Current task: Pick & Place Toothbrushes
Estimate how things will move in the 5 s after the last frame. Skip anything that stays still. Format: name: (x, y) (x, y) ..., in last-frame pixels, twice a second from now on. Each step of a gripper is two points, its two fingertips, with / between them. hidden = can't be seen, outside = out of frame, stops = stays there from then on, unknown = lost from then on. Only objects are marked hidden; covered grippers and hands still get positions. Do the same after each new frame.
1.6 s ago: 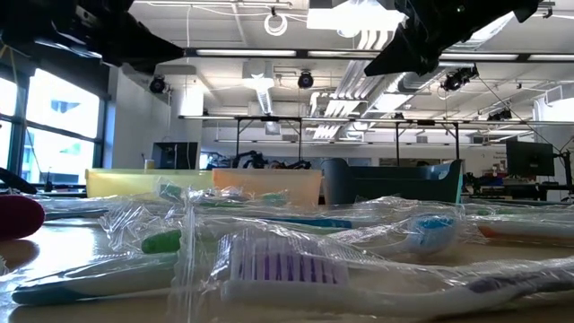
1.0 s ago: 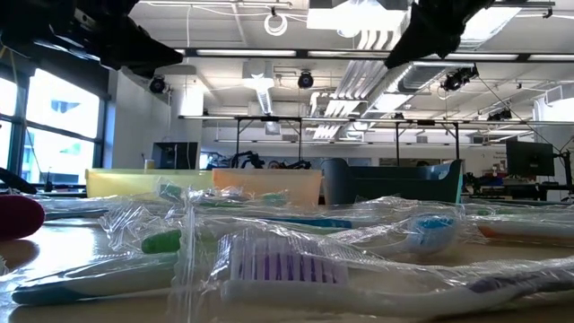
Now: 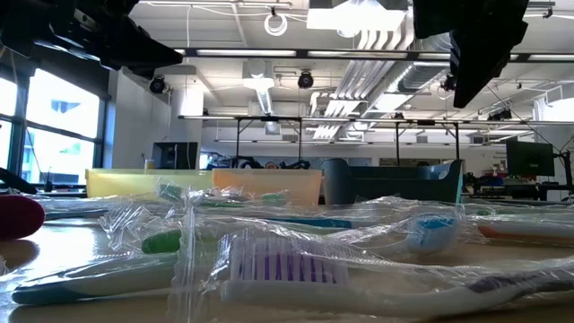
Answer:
wrapped green and white toothbrush: (513, 212) (513, 212) (513, 212) (513, 212) (513, 212) (513, 212) (515, 212) (511, 200) (483, 144) (415, 88) (366, 62)
robot's left gripper: (182, 58)/(182, 58) (182, 58)/(182, 58) (182, 58)/(182, 58) (182, 58)/(182, 58) (181, 58)/(181, 58) (180, 64)/(180, 64) (180, 64)/(180, 64) (180, 64)/(180, 64) (185, 48)/(185, 48) (190, 25)/(190, 25) (197, 43)/(197, 42)
robot's right gripper: (458, 107)/(458, 107) (484, 136)/(486, 139) (500, 173)/(503, 177) (499, 191)/(500, 196) (508, 211)/(507, 212) (517, 234)/(516, 231) (519, 234)/(519, 233) (522, 215)/(522, 215) (471, 146)/(471, 146) (399, 82)/(399, 83) (356, 53)/(357, 54)

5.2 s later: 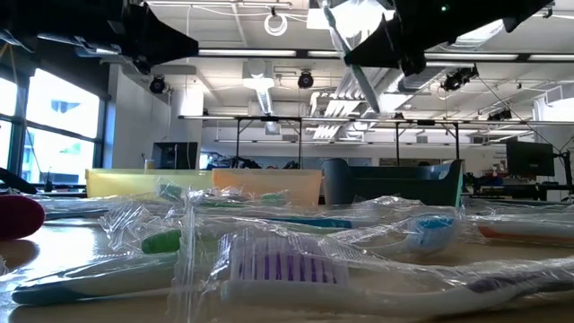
wrapped green and white toothbrush: (352, 59) (321, 48) (309, 44) (309, 43) (309, 46) (309, 49) (309, 50) (309, 50) (309, 50) (305, 52) (290, 63)
robot's left gripper: (199, 50)/(199, 45) (212, 42)/(212, 33) (230, 37)/(230, 26) (254, 32)/(252, 20) (283, 21)/(281, 8) (309, 26)/(309, 13) (316, 27)/(316, 20) (316, 25)/(316, 23) (316, 24)/(316, 22) (315, 31)/(315, 29) (295, 51)/(295, 49)
robot's right gripper: (345, 62)/(345, 62) (309, 38)/(310, 39) (305, 39)/(306, 40) (304, 36)/(304, 37) (304, 39)/(305, 40) (304, 42)/(305, 43) (304, 46)/(305, 47) (304, 47)/(305, 47) (303, 41)/(304, 47) (310, 36)/(314, 53) (349, 22)/(347, 41)

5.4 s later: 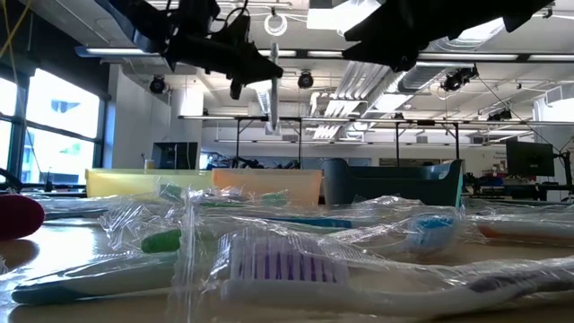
wrapped green and white toothbrush: (274, 84) (269, 117) (262, 142) (253, 156) (246, 167) (246, 168) hidden hidden hidden hidden hidden
robot's left gripper: (281, 76)/(281, 74) (273, 108)/(273, 106) (269, 145)/(269, 144) (267, 154)/(268, 153) (259, 163)/(260, 162) (256, 166)/(262, 160) (256, 165)/(263, 160) (261, 161)/(262, 160) (275, 143)/(275, 143) (266, 112)/(266, 112) (242, 67)/(242, 67)

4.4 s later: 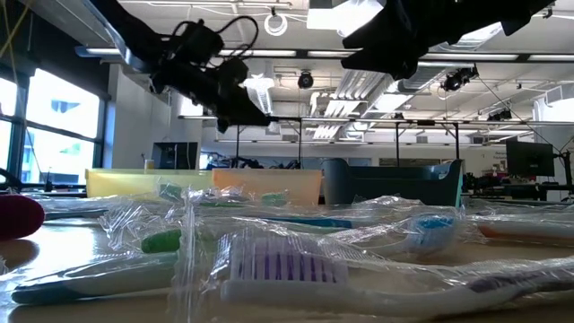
robot's left gripper: (268, 121)/(268, 121) (248, 77)/(248, 77) (220, 50)/(220, 50) (202, 43)/(202, 43) (198, 54)/(198, 54) (199, 53)/(199, 53) (199, 53)/(199, 53) (199, 53)/(199, 53) (198, 54)/(198, 54) (198, 54)/(198, 54) (195, 60)/(195, 60)
robot's right gripper: (343, 45)/(343, 64) (343, 45)/(343, 63) (343, 45)/(343, 64) (343, 45)/(343, 63) (348, 42)/(346, 56) (372, 62)/(367, 73) (395, 119)/(384, 127) (422, 169)/(404, 174) (440, 189)/(420, 190) (437, 192)/(418, 190) (448, 231)/(427, 223)

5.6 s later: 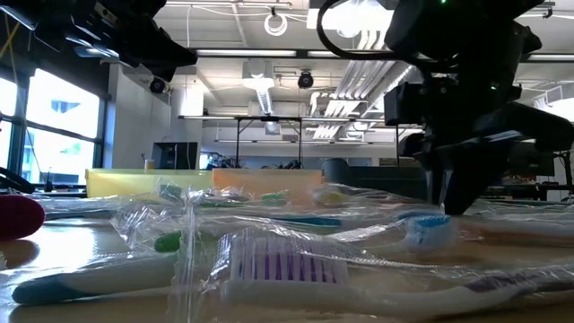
wrapped orange and white toothbrush: (400, 207) (392, 190) (382, 121) (371, 41) (366, 24) (359, 49) (365, 97) (374, 146) hidden hidden hidden
robot's right gripper: (440, 227)/(435, 226) (440, 224)/(438, 224) (409, 137)/(408, 137) (387, 51)/(387, 52) (375, 47)/(375, 47) (371, 66)/(372, 66) (377, 109)/(377, 109) (395, 157)/(395, 157) (403, 183)/(403, 183) (411, 186)/(412, 186) (411, 187)/(412, 186)

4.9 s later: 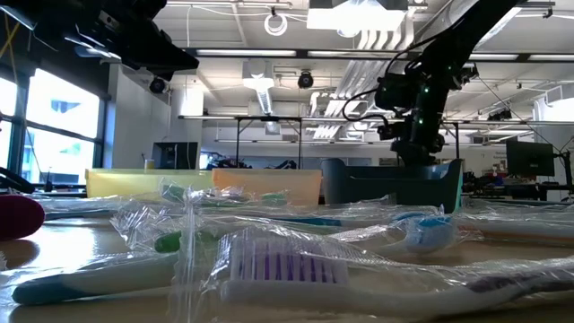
robot's right gripper: (411, 187)/(412, 186) (410, 187)/(413, 186) (410, 157)/(410, 157) (409, 108)/(409, 108) (455, 104)/(455, 104) (502, 102)/(502, 102) (537, 102)/(536, 102) (531, 109)/(531, 109) (550, 139)/(544, 140) (528, 139)/(518, 136) (525, 165)/(517, 161)

